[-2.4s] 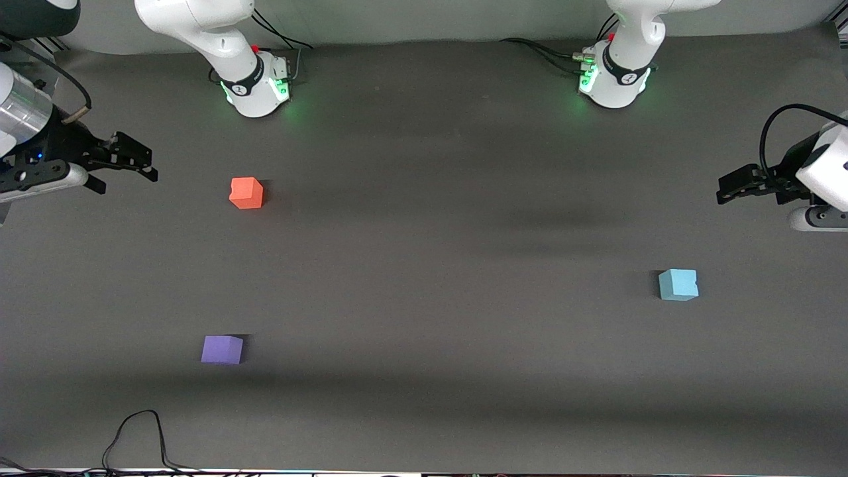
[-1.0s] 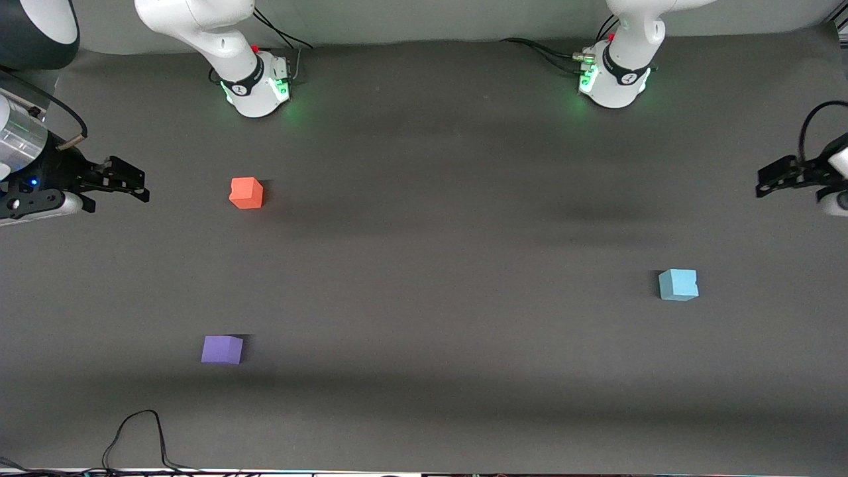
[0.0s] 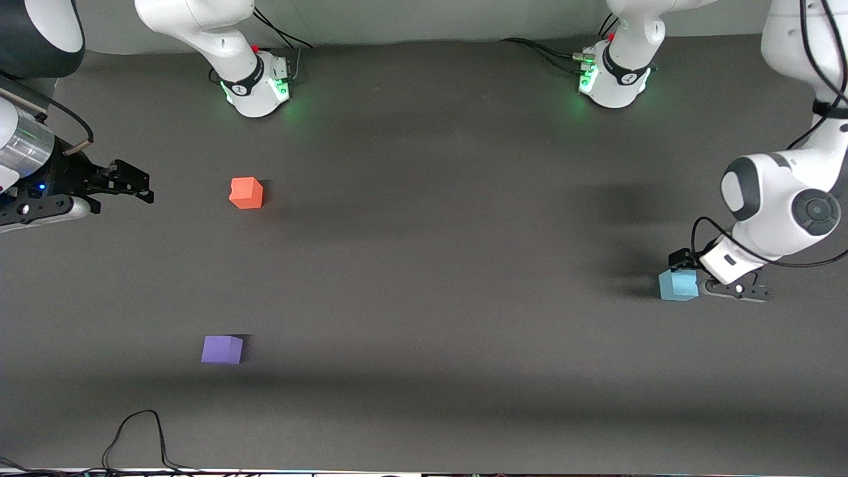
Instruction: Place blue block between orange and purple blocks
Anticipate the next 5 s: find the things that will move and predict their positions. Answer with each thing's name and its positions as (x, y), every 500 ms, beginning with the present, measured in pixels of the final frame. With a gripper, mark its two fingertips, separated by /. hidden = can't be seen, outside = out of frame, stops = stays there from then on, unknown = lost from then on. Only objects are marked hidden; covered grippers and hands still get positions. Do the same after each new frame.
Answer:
light blue block: (678, 284) (678, 284) (678, 284) (694, 282) (695, 280) (555, 263) (438, 246) (409, 243) (407, 245) hidden (407, 245)
robot's left gripper: (675, 269)/(714, 274) (665, 282)/(702, 287) (667, 289)/(696, 293) (675, 293)/(696, 296) (688, 287)/(713, 288) (542, 271)/(566, 268) (424, 247)/(446, 244) (398, 250)/(417, 248) (391, 252)/(422, 250) (404, 258)/(441, 253) (502, 279)/(547, 272)
robot's right gripper: (102, 208)/(151, 199) (106, 210)/(154, 201) (110, 212)/(158, 202) (113, 212)/(160, 202) (115, 212)/(162, 202) (115, 212)/(162, 202) (116, 212)/(163, 202) (117, 211)/(164, 202) (118, 211)/(165, 202) (128, 211)/(175, 200) (205, 192)/(251, 183)

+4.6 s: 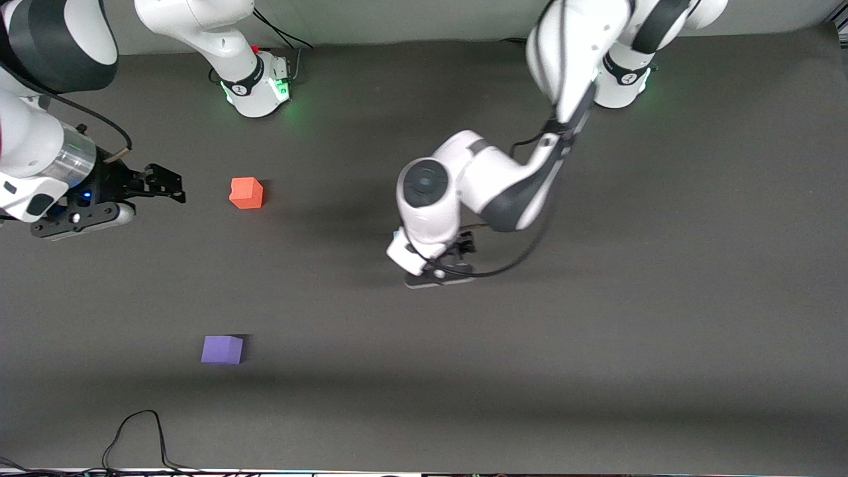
light blue block: hidden (407, 245) (407, 245) (407, 245) (407, 245) (405, 245) (389, 244) (374, 242) (336, 242) (237, 245) (194, 253)
robot's left gripper: (418, 262)/(458, 256) (556, 282)/(602, 275) (699, 252)/(750, 247) (719, 221)/(772, 218) (724, 210)/(779, 207) (724, 198)/(779, 196) stops
robot's right gripper: (137, 210)/(183, 199) (246, 177)/(292, 168) (350, 163)/(396, 157) (389, 202)/(428, 196) (388, 232)/(423, 227) (391, 245)/(424, 241) (392, 253)/(412, 251) (380, 252)/(403, 251) (333, 238)/(359, 235) (206, 244)/(232, 238) (191, 256)/(214, 252)

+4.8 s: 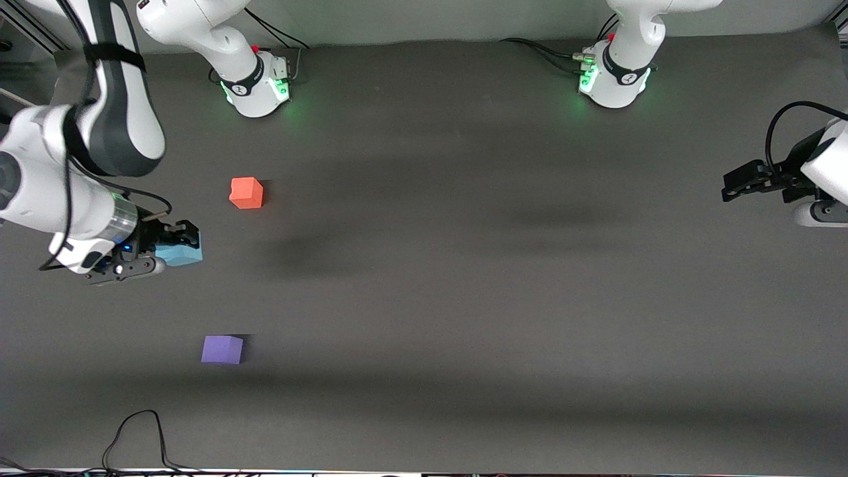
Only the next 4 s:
light blue block: (179, 246) (215, 262) (241, 269) stops
robot's right gripper: (174, 250)/(198, 245) (206, 265)/(228, 261) (233, 271)/(253, 268) (228, 274)/(259, 268) (213, 283)/(246, 275) (208, 280)/(246, 270) (149, 241)/(195, 227) (134, 217)/(182, 202) (134, 220)/(180, 206)

